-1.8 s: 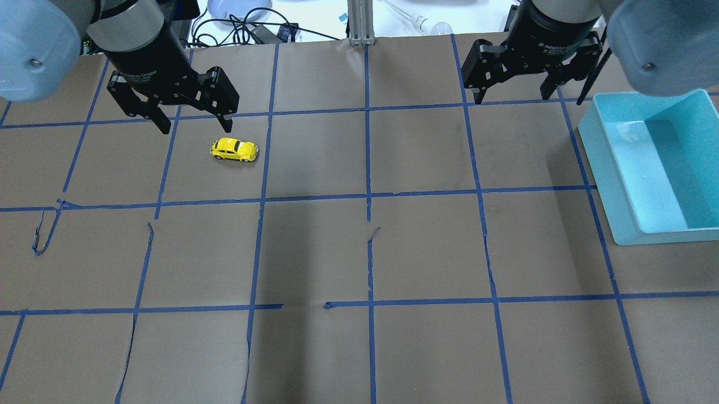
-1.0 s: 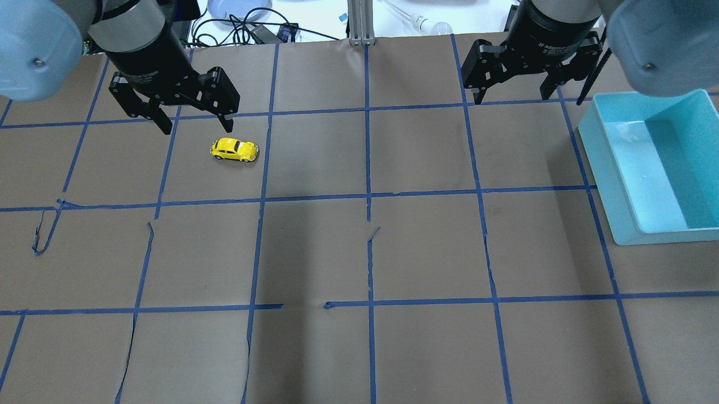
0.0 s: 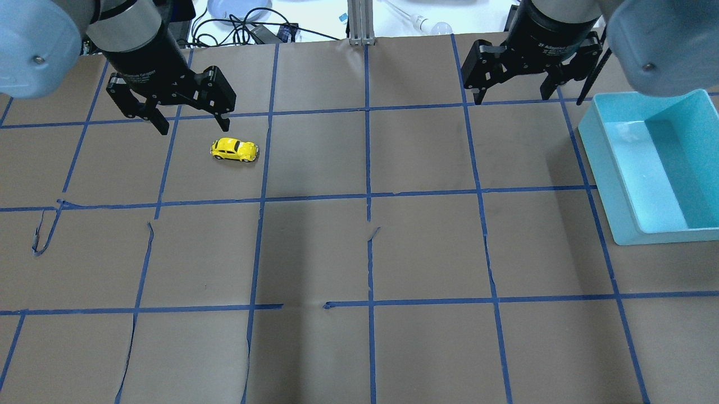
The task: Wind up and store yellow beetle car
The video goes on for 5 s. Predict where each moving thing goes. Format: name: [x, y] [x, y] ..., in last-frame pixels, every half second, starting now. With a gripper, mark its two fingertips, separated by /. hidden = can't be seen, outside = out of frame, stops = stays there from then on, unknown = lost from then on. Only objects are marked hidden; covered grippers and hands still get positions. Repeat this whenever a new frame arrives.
robot's left gripper: [170, 131]/[225, 127] [170, 132]/[226, 128] [171, 132]/[226, 128] [172, 133]/[227, 130] [174, 138]/[229, 135] [177, 131]/[229, 115] [185, 126]/[222, 94] [202, 151]/[225, 117] [222, 159]/[237, 128] [222, 157]/[236, 128] [227, 159]/[237, 136]

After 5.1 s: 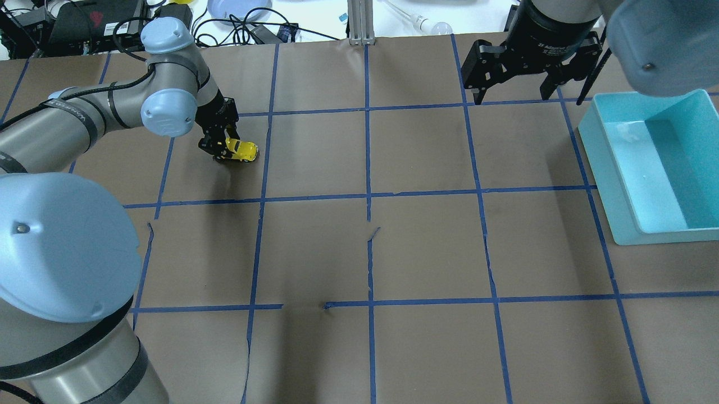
yellow beetle toy car: [235, 149] [233, 146] [230, 148] [228, 149] [225, 151] [221, 152] [216, 153] [210, 153] [206, 154] [207, 154] [233, 153]
robot's left gripper: [228, 158]/[236, 138] [227, 152]/[233, 138] [232, 155]/[236, 141] [232, 157]/[236, 144] [222, 158]/[225, 144] [218, 158]/[221, 145] [212, 158]/[215, 145] [206, 159]/[210, 145] [201, 160]/[205, 147] [199, 161]/[203, 146] [190, 157]/[197, 127]

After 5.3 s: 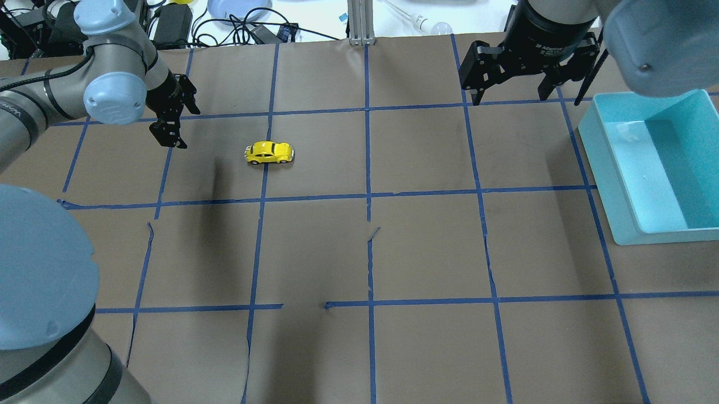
yellow beetle toy car: [270, 153] [352, 150] [410, 149] [424, 149] [431, 148] [431, 148] [431, 148] [431, 148] [431, 147] [437, 137] [474, 119]
robot's left gripper: [186, 148]/[196, 117] [151, 119]/[186, 93] [165, 109]/[218, 95] [169, 123]/[224, 109] [178, 127]/[233, 117] [182, 132]/[236, 124] [173, 150]/[228, 142] [162, 154]/[219, 150] stops
robot's right gripper: [477, 100]/[538, 96] [477, 100]/[538, 96] [479, 99]/[541, 94] [475, 116]/[533, 112] [456, 126]/[504, 120] [446, 142]/[473, 116] [439, 155]/[445, 123] [438, 154]/[434, 124] [439, 154]/[434, 127] [439, 148]/[436, 134] [476, 125]/[472, 109]

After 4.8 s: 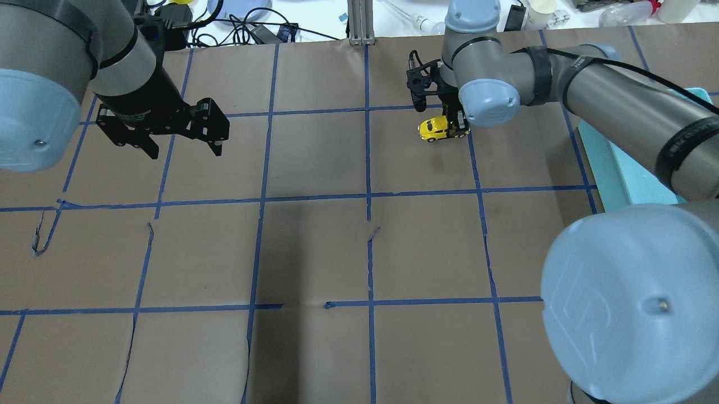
yellow beetle toy car: [443, 128] [522, 108] [615, 112] [673, 139] [658, 165] [653, 171] [650, 175] stops
robot's left gripper: [160, 155]/[217, 151] [160, 158]/[218, 154] [163, 162]/[220, 158] [165, 164]/[222, 160] [171, 168]/[227, 165] [183, 164]/[239, 158] [171, 159]/[227, 159] stops
robot's right gripper: [450, 136]/[446, 121] [535, 111]/[530, 94] [649, 114]/[641, 96] [692, 143]/[684, 125] [671, 172]/[664, 156] [665, 179]/[657, 162] [692, 167]/[680, 129] outside [696, 88]/[704, 43] [584, 83]/[619, 46] [509, 87]/[564, 66]

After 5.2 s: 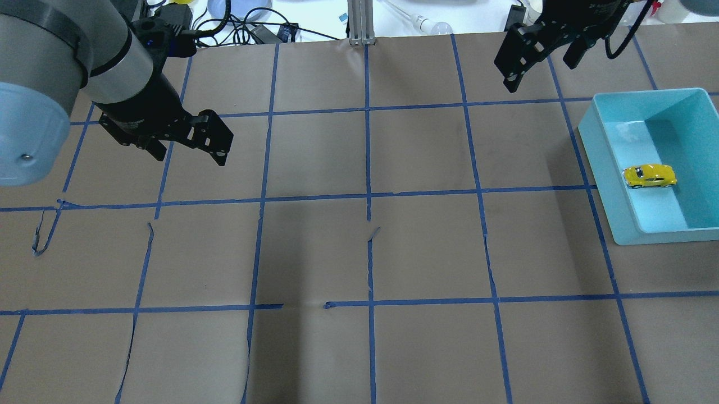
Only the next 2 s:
robot's right gripper: [493, 86]/[552, 71] [482, 86]/[540, 75] [486, 90]/[545, 80] [487, 93]/[549, 88] [487, 93]/[550, 89]

